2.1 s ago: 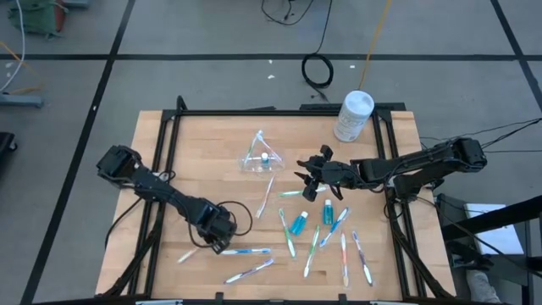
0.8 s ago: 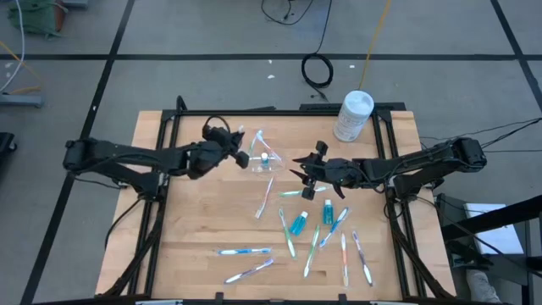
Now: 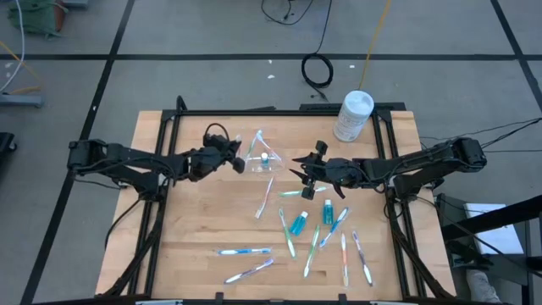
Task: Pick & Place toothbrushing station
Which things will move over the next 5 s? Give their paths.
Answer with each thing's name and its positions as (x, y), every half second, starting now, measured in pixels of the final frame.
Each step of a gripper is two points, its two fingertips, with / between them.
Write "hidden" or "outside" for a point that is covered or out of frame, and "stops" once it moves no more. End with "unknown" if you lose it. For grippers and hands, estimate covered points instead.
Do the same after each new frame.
small blue mouthwash bottle: (299, 224) (299, 224) (299, 224) (299, 224) (299, 224) (299, 224) (299, 224) (297, 224) (293, 221) (275, 206) (258, 190)
robot's left gripper: (240, 141)/(241, 142) (241, 147)/(243, 149) (240, 146)/(246, 152) (239, 147)/(244, 153) (238, 149)/(243, 156) (238, 149)/(243, 156) (238, 149)/(243, 156) (238, 149)/(243, 156) (238, 149)/(243, 156) (238, 149)/(243, 156) (231, 142)/(236, 150)
robot's right gripper: (290, 169)/(292, 160) (290, 169)/(292, 160) (290, 169)/(292, 160) (293, 173)/(295, 165) (305, 217)/(300, 210) (302, 222)/(298, 215) (305, 217)/(301, 210) (306, 222)/(302, 216) (304, 220)/(301, 216) (288, 213)/(286, 208) (268, 195)/(266, 190)

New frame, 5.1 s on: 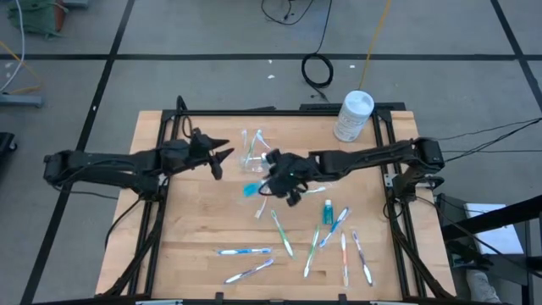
small blue mouthwash bottle: (254, 187) (261, 157) stops
robot's right gripper: (267, 183)/(264, 178) (271, 155)/(268, 151) (273, 153)/(269, 150) (272, 153)/(268, 150) (270, 153)/(266, 150) (270, 153)/(265, 149) (270, 154)/(269, 146) (291, 171)/(292, 163) (320, 203)/(325, 196) (350, 242)/(357, 237) (359, 246)/(366, 243)

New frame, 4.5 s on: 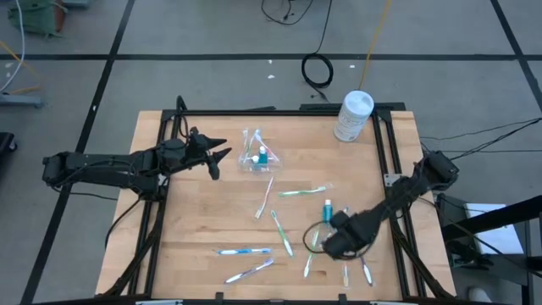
purple and white toothbrush: (362, 258) (362, 258) (364, 257) (362, 242) (341, 207) (307, 164) (287, 149) (279, 149) (278, 151) (273, 149) (270, 147)
robot's left gripper: (227, 140)/(232, 148) (228, 139)/(232, 147) (228, 139)/(232, 147) (228, 138)/(232, 146) (228, 138)/(232, 146) (228, 138)/(232, 146) (228, 138)/(232, 146) (228, 138)/(232, 146) (228, 138)/(232, 147) (229, 142)/(233, 150) (235, 166)/(235, 175)
robot's right gripper: (350, 242)/(357, 237) (359, 246)/(366, 243) (360, 241)/(362, 240) (354, 231)/(354, 230) (329, 194)/(329, 193) (293, 152)/(293, 151) (279, 140)/(279, 140) (280, 141)/(280, 140) (279, 147)/(280, 145) (279, 147)/(282, 142) (292, 148)/(296, 141)

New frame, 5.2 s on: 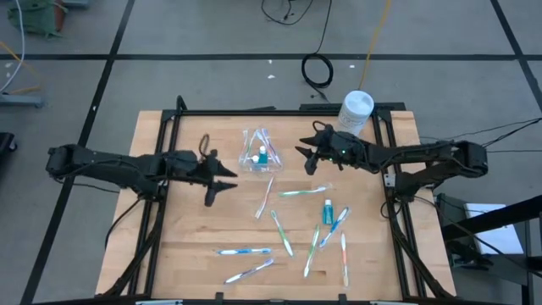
blue and white toothbrush: (244, 251) (244, 251) (244, 251) (244, 251) (244, 252) (245, 252) (246, 213) (247, 174) (247, 144) (244, 147) (241, 149)
robot's left gripper: (238, 177)/(238, 186) (250, 208)/(247, 217) (253, 231)/(251, 241) (257, 243)/(257, 252) (259, 247)/(258, 256) (260, 249)/(259, 251) (255, 229)/(255, 230) (249, 159)/(249, 159) (245, 134)/(246, 135) (239, 136)/(239, 136) (240, 142)/(240, 142)
robot's right gripper: (296, 146)/(299, 140) (296, 146)/(300, 139) (296, 146)/(300, 140) (295, 156)/(298, 149) (294, 158)/(297, 151) (294, 158)/(297, 151) (293, 156)/(296, 149) stops

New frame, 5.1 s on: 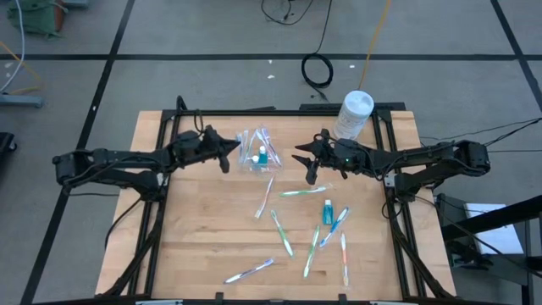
green and white toothbrush: (302, 191) (302, 191) (302, 191) (302, 191) (302, 191) (302, 191) (301, 191) (297, 187) (293, 172) (288, 158) (285, 157)
robot's left gripper: (240, 143)/(240, 143) (237, 145)/(238, 147) (235, 140)/(239, 146) (232, 136)/(235, 143) (233, 139)/(235, 146) stops
robot's right gripper: (292, 154)/(295, 147) (292, 154)/(295, 147) (292, 156)/(295, 149) (292, 160)/(294, 152) (304, 198)/(303, 191) (313, 194)/(313, 186) (314, 193)/(314, 188) (306, 192)/(306, 190) (303, 168)/(302, 166) (302, 148)/(300, 147) (299, 148)/(298, 148)

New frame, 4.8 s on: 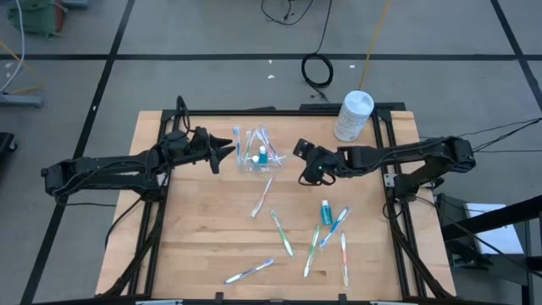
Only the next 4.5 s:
green and white toothbrush: (285, 158) (284, 157) (279, 158) (274, 160) (268, 158) (269, 160) stops
robot's right gripper: (302, 149)/(300, 148) (299, 148)/(297, 147) (288, 150)/(285, 148) (279, 152)/(278, 147) (269, 148)/(269, 142) (270, 143)/(272, 132) (285, 132)/(289, 122) (300, 131)/(309, 121) (294, 164)/(301, 155) (284, 169)/(290, 162)

